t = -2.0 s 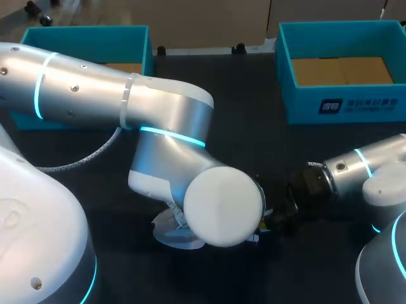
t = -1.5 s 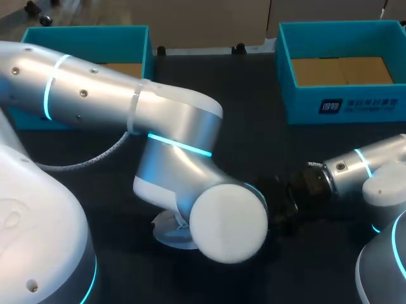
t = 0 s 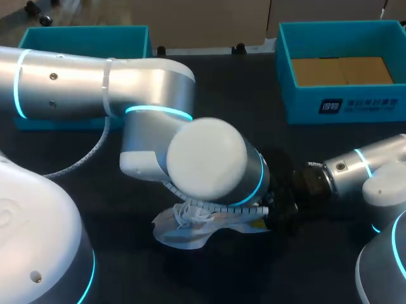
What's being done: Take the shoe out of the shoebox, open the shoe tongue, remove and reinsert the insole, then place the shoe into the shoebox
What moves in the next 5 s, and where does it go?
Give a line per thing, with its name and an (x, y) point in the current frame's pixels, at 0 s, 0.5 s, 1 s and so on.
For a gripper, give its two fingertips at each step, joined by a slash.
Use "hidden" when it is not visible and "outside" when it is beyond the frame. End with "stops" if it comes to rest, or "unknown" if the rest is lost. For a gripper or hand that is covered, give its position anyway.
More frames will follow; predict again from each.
black and blue insole: hidden (265, 186) (287, 162) (277, 151) (285, 112) (263, 98) (245, 79) (222, 71) stops
robot's left gripper: (261, 190)/(262, 191) (282, 172)/(283, 174) (304, 142)/(304, 144) (290, 132)/(291, 133) (293, 88)/(293, 89) (268, 77)/(269, 78) (248, 58)/(248, 59) (223, 47)/(223, 49) (218, 37)/(218, 38) stops
robot's right gripper: (250, 224)/(243, 199) (250, 224)/(243, 199) (250, 224)/(243, 199) (250, 224)/(243, 199) (250, 224)/(243, 199) (250, 224)/(243, 199) (250, 224)/(243, 199) (250, 224)/(243, 199) (250, 224)/(243, 199) (251, 225)/(243, 198) (266, 225)/(258, 196)

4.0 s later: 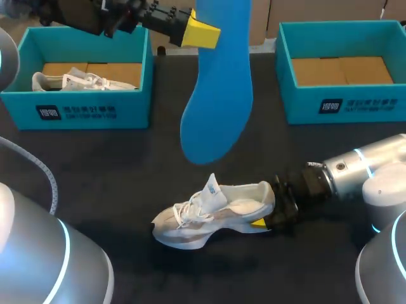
robot's right gripper: (250, 224)/(243, 199) (251, 225)/(243, 198) (266, 225)/(258, 196) (278, 208)/(271, 179) (273, 199)/(267, 171) (268, 203)/(263, 173) (257, 205)/(251, 175) (254, 203)/(249, 173) (245, 195)/(238, 166) (240, 203)/(234, 175) (236, 201)/(234, 188)

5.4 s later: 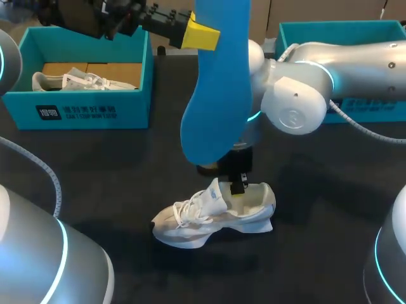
white sneaker: (214, 215) (211, 197) (209, 185) (214, 180) (225, 178) (230, 178) (226, 181) stops
robot's right gripper: (237, 196)/(236, 195) (236, 186)/(237, 185) (237, 181)/(238, 180) (239, 182)/(240, 181) (247, 190)/(249, 189) (244, 192)/(246, 192) (242, 195)/(243, 195) (232, 194)/(243, 195) (231, 178)/(259, 182) (243, 159)/(264, 166) (267, 129)/(279, 139)

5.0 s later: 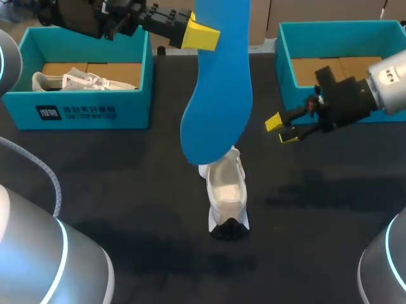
black and blue insole: (219, 70) (226, 50) (219, 38) (215, 56) (215, 75) (215, 86) (216, 94) (219, 95) (219, 96) (214, 99) (210, 100)
robot's left gripper: (218, 39)/(218, 40) (223, 26)/(223, 27) (211, 31)/(211, 33) (206, 51)/(206, 53) (204, 76)/(203, 78) (203, 89)/(203, 91) (204, 96)/(204, 98) (207, 107)/(207, 107) (212, 107)/(212, 108) (207, 110)/(207, 111) (205, 110)/(205, 111)
robot's right gripper: (267, 129)/(279, 139) (271, 120)/(278, 134) (279, 110)/(283, 125) (281, 103)/(283, 121) (288, 89)/(284, 109) (288, 81)/(282, 103) (285, 77)/(278, 100) (278, 69)/(271, 95) (256, 71)/(253, 98) (247, 73)/(245, 100) (237, 74)/(236, 102)

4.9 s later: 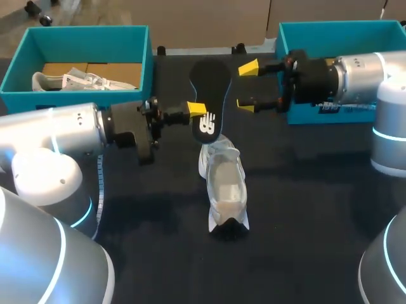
black and blue insole: (210, 99) (211, 101) (211, 102) (211, 102) (211, 102) (211, 99) (213, 100) (215, 106) (218, 112) stops
robot's left gripper: (205, 110)/(205, 111) (207, 111)/(207, 112) (207, 111)/(207, 112) (207, 111)/(207, 112) (208, 111)/(207, 112) (208, 111)/(207, 112) (206, 106)/(205, 114) (174, 80)/(167, 105) (172, 56)/(153, 80) (184, 51)/(153, 68) (219, 49)/(181, 59)
robot's right gripper: (239, 74)/(238, 102) (229, 76)/(228, 103) (220, 83)/(222, 100) (217, 86)/(219, 98) (215, 87)/(217, 98) (215, 91)/(215, 93) (215, 92)/(215, 93) (222, 105)/(222, 106) (223, 111)/(223, 112) stops

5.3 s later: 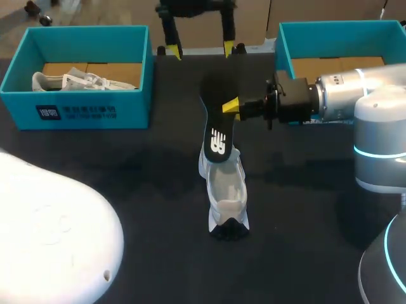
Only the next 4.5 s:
black and blue insole: (219, 114) (219, 114) (219, 114) (219, 114) (219, 114) (219, 114) (217, 116) (214, 119) (212, 121) (212, 121)
robot's left gripper: (224, 54)/(182, 57) (213, 62)/(171, 61) (193, 63)/(154, 75) (171, 79)/(139, 95) (172, 82)/(154, 105) (173, 85)/(166, 111) (192, 89)/(188, 115) (201, 93)/(199, 115) (207, 95)/(206, 111) (212, 99)/(211, 111)
robot's right gripper: (223, 111)/(223, 112) (223, 111)/(223, 112) (223, 111)/(223, 112) (223, 111)/(223, 112) (223, 111)/(223, 112) (223, 111)/(223, 112) (221, 109)/(221, 110) (215, 116)/(215, 117) stops

